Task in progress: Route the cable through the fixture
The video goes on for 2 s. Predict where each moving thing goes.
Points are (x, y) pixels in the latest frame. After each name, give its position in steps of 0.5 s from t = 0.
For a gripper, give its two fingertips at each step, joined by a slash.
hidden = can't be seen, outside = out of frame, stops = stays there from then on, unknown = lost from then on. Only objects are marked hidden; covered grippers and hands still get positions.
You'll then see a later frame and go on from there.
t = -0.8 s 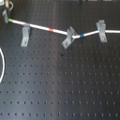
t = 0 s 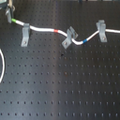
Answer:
robot gripper: (10, 22)/(12, 20) (12, 17)/(15, 15) (13, 15)/(16, 14) (15, 18)/(17, 17) (16, 20)/(18, 19)

